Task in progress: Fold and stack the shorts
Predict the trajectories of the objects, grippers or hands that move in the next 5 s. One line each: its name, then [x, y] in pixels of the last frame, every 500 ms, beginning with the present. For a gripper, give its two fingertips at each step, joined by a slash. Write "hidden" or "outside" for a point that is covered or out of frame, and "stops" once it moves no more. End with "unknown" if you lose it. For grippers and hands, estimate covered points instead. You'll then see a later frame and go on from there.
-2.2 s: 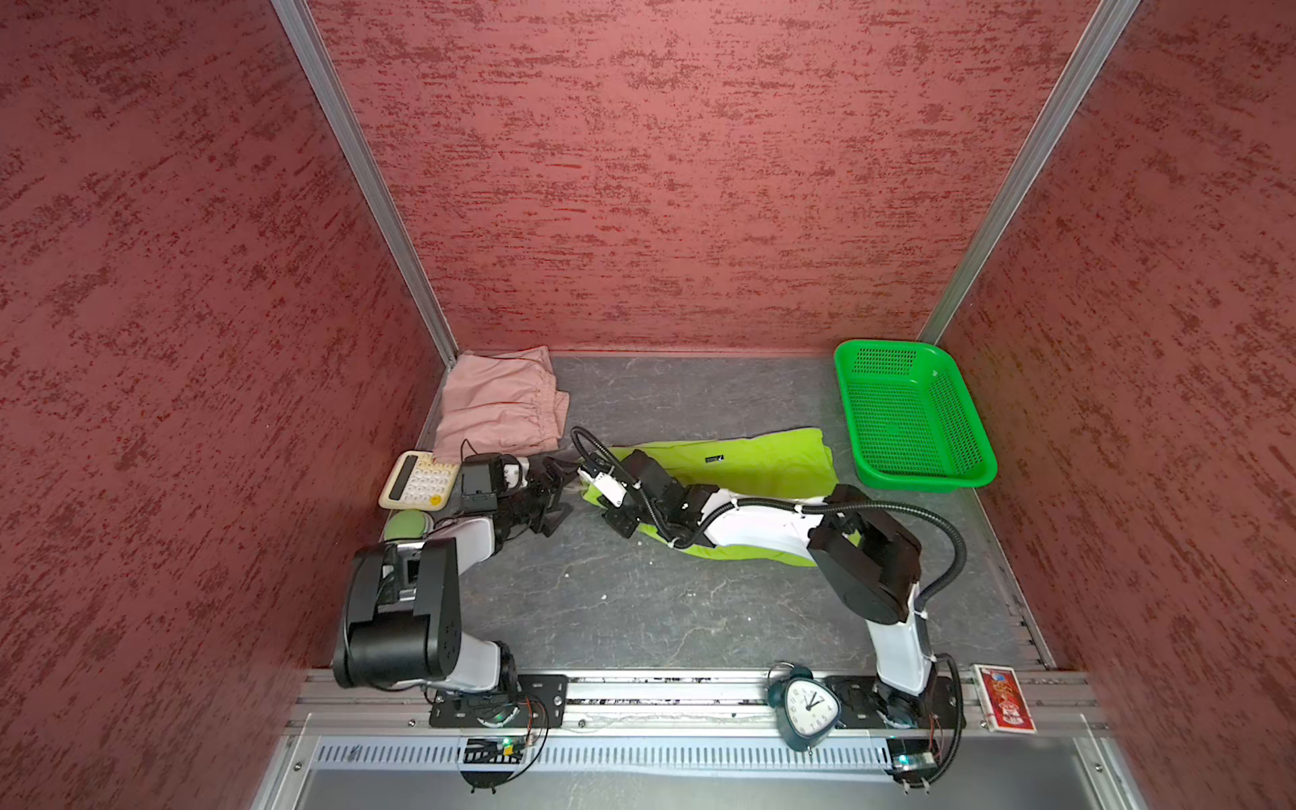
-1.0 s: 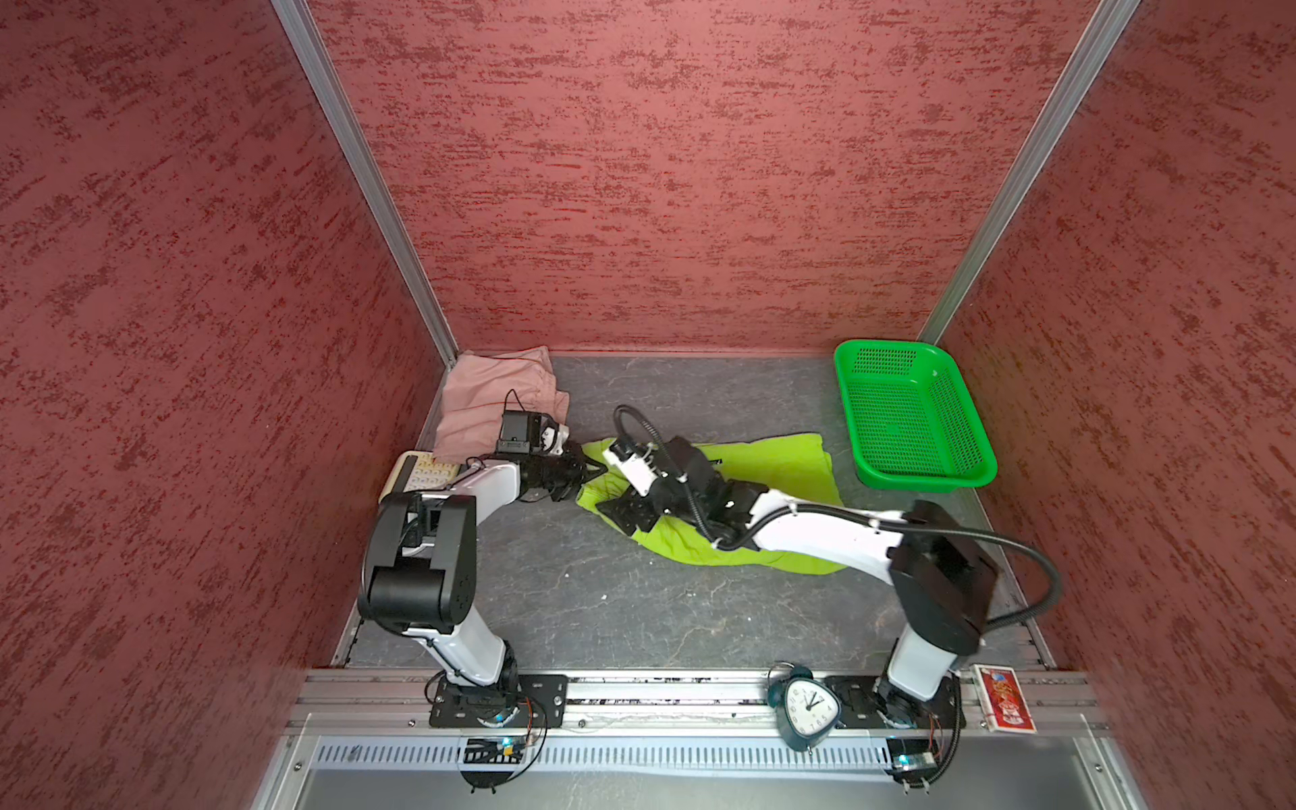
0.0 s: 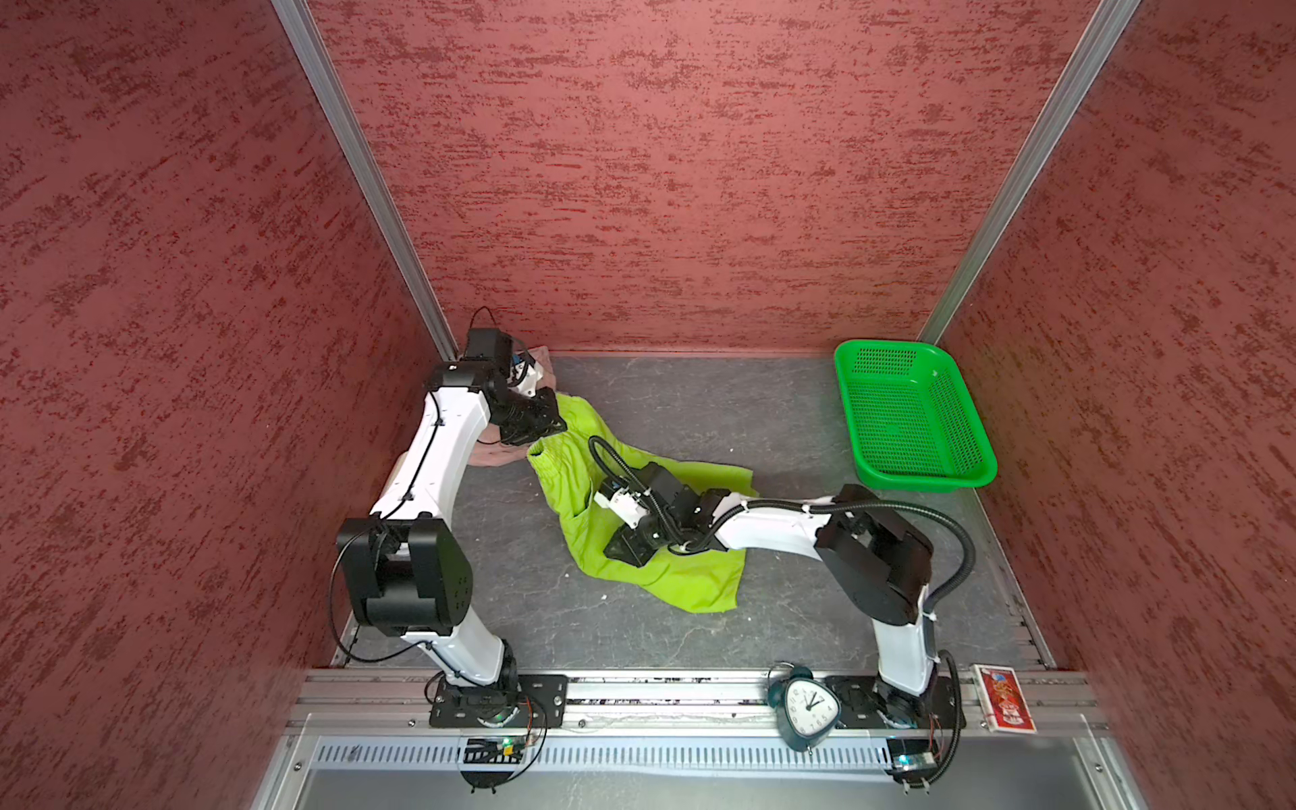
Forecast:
lime green shorts: [636, 514] [635, 519] [634, 523] [639, 528] [667, 537] [686, 548] [688, 546] [688, 541] [702, 533] [710, 529] [713, 531]
pink shorts: [500, 403] [500, 403] [500, 403] [500, 403] [500, 403] [500, 403] [500, 403] [500, 403] [500, 403] [519, 411] [565, 433]
robot's left gripper: [560, 430]/[564, 428] [547, 423]/[552, 422] [561, 420]/[566, 419] [616, 452]/[620, 452] [665, 476]/[670, 476] [687, 485]/[735, 490] [620, 445]/[668, 442] [544, 445]/[592, 432] [515, 406]/[558, 395] [524, 424]/[562, 409] [596, 445]/[628, 423]
robot's right gripper: [607, 551]/[614, 544] [681, 509]/[705, 499] [688, 518]/[708, 513] [694, 506]/[725, 507] [733, 493]/[761, 503] [753, 469]/[782, 483] [737, 473]/[767, 475] [715, 547]/[732, 548] [720, 517]/[745, 515] [720, 506]/[744, 503] [743, 495]/[769, 497]

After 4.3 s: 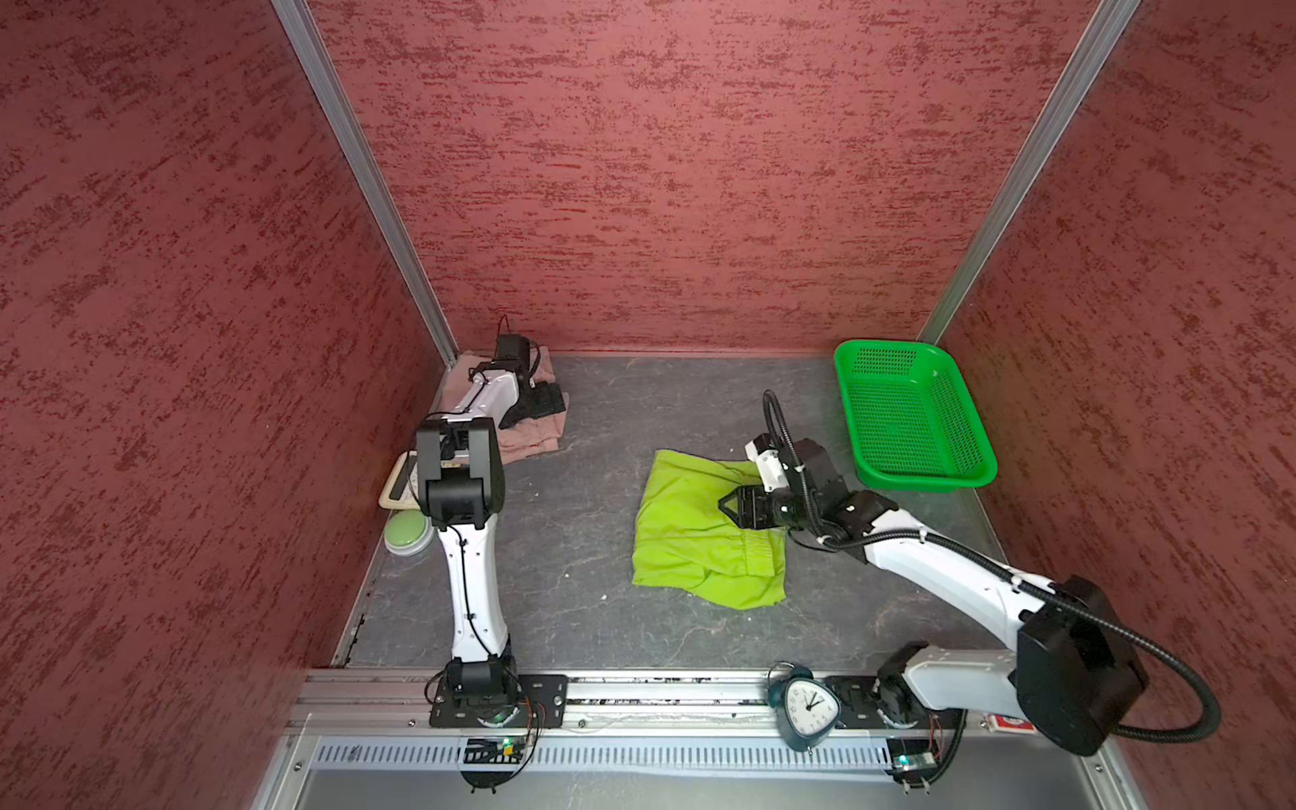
lime green shorts: [709, 529] [712, 531] [715, 533] [717, 535] [717, 535] [716, 535] [717, 531] [721, 520] [691, 451] [634, 412] [601, 434]
pink shorts: [500, 403] [547, 424] [593, 446] [591, 448] [591, 439] [590, 439] [587, 439] stops
robot's left gripper: [517, 418]/[558, 406] [560, 436]/[592, 414] [613, 460]/[649, 442] [600, 420]/[642, 407] [626, 526]/[666, 518] [651, 526]/[687, 520] [679, 530]/[688, 529] [700, 504]/[702, 504] [674, 424]/[676, 424] [602, 396]/[604, 396] [557, 430]/[570, 424]
robot's right gripper: [719, 504]/[743, 502] [730, 499]/[756, 498] [762, 503]/[795, 509] [763, 531]/[805, 542] [755, 540]/[796, 553] [749, 529]/[781, 541] [754, 537]/[762, 541] [753, 514]/[755, 515] [727, 429]/[729, 430] [666, 397]/[667, 397] [640, 419]/[643, 420]

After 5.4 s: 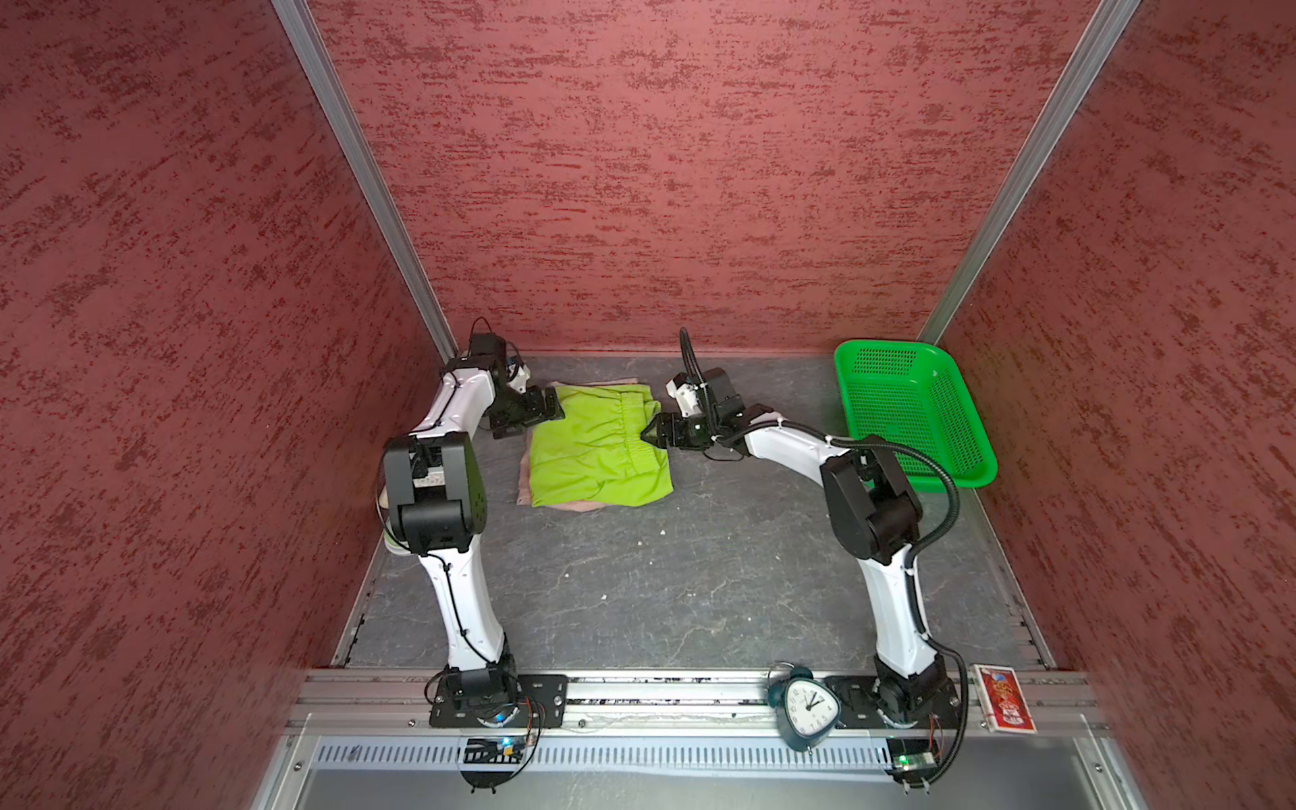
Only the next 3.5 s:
lime green shorts: [599, 446] [599, 446] [565, 437] [550, 423] [536, 405] stops
pink shorts: [581, 446] [581, 446] [555, 437] [544, 424] [530, 404] stops
robot's left gripper: [523, 430]/[563, 416] [546, 429]/[582, 413] [570, 455]/[607, 439] [555, 455]/[590, 438] [535, 428]/[572, 411] [482, 434]/[531, 419] [483, 475]/[532, 462] [501, 459]/[548, 453]
robot's right gripper: [644, 434]/[670, 436] [650, 439]/[659, 439] [598, 440]/[605, 440] [648, 415]/[672, 419] [751, 430]/[786, 437] [864, 451]/[912, 472] [865, 456]/[914, 472] [850, 449]/[898, 457]

